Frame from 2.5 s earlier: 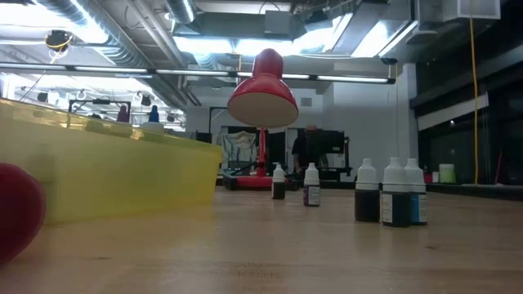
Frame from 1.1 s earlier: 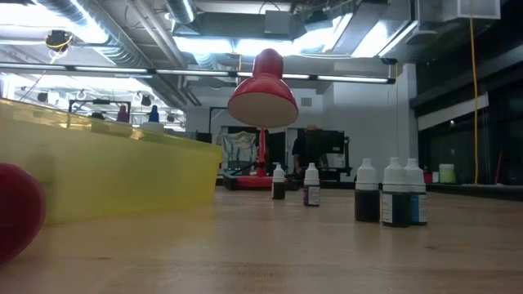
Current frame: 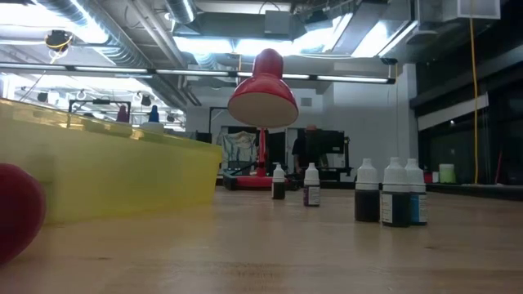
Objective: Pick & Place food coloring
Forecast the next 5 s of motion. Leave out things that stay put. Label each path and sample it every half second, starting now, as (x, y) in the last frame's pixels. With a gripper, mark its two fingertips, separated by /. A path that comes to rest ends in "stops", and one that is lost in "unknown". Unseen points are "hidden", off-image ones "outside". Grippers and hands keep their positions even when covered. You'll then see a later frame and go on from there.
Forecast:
dark food coloring bottle: hidden (38, 42) (0, 80) hidden hidden hidden hidden hidden hidden hidden hidden
robot's left gripper: outside (78, 18)/(77, 9) (13, 77)/(7, 69) outside outside outside outside (49, 78)/(38, 52) (103, 19)/outside outside outside
robot's right gripper: outside outside outside outside outside outside outside outside (375, 28)/(373, 40) (445, 118)/(413, 132) (473, 156)/(422, 161)

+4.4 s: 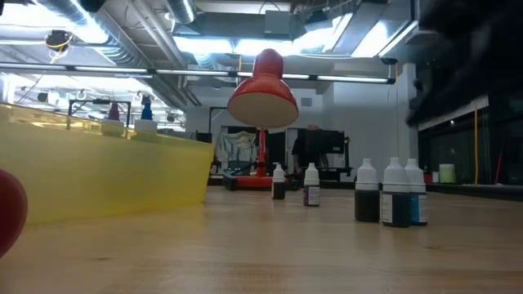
blue-label food coloring bottle: (413, 192) (413, 192) (413, 192) (413, 192) (409, 174) (408, 87) hidden hidden hidden hidden hidden
robot's right gripper: (434, 103)/(406, 117) (471, 143)/(422, 149) (454, 188)/(402, 189) (432, 213)/(391, 210) (419, 209)/(403, 211) (414, 99)/(402, 107) outside outside outside stops

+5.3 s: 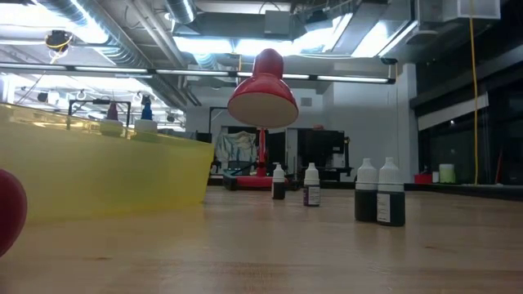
blue-label food coloring bottle: hidden hidden (92, 2) (46, 92) (34, 132) hidden hidden hidden hidden hidden hidden
robot's left gripper: outside outside outside (76, 88)/(74, 84) (69, 131)/(67, 129) (66, 155)/(65, 153) (60, 166)/(57, 163) (93, 86)/(90, 71) (152, 12)/outside outside outside
robot's right gripper: outside outside outside outside outside outside outside outside (319, 1)/(314, 23) (444, 62)/(435, 87) (434, 170)/(436, 172)

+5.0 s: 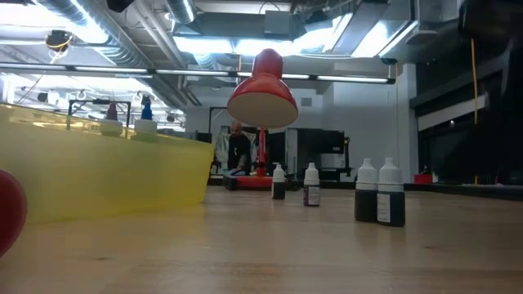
white-label food coloring bottle: (391, 193) (391, 193) (391, 193) (391, 193) (405, 125) hidden hidden hidden hidden hidden hidden
robot's right gripper: (434, 170)/(436, 172) (403, 218)/(412, 213) (379, 213)/(390, 208) (377, 210)/(385, 207) (396, 153)/(399, 153) outside outside outside outside outside outside

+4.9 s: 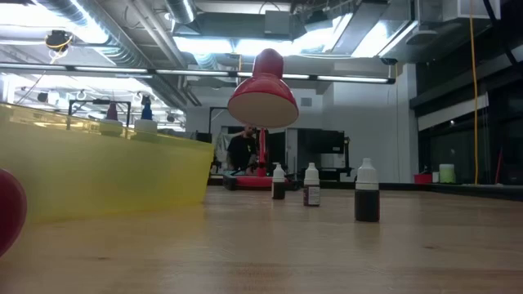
white-label food coloring bottle: hidden hidden hidden hidden (62, 0) (52, 53) hidden hidden hidden hidden hidden
robot's left gripper: outside outside outside outside outside (60, 57)/(58, 51) (53, 137)/(51, 135) (26, 176)/(22, 176) (23, 177)/(13, 178) (60, 112)/(51, 99) (90, 52)/(82, 26)

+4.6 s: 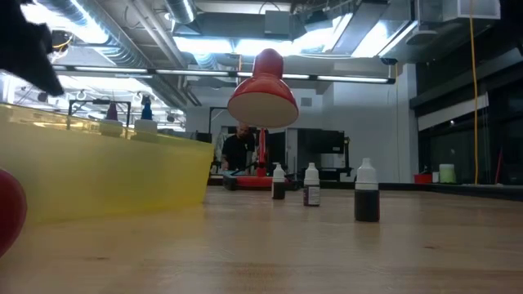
dark food coloring bottle: (367, 191) (367, 191) (367, 191) (367, 191) (367, 191) (355, 189) hidden hidden hidden hidden hidden
robot's left gripper: (66, 96)/(56, 79) (95, 42)/(87, 14) (108, 13)/outside (112, 0)/outside (115, 1)/outside outside outside outside outside outside outside
robot's right gripper: outside outside (443, 108)/(451, 110) (405, 198)/(413, 191) (352, 213)/(362, 205) (355, 215)/(358, 211) (294, 57)/(297, 65) outside outside outside outside

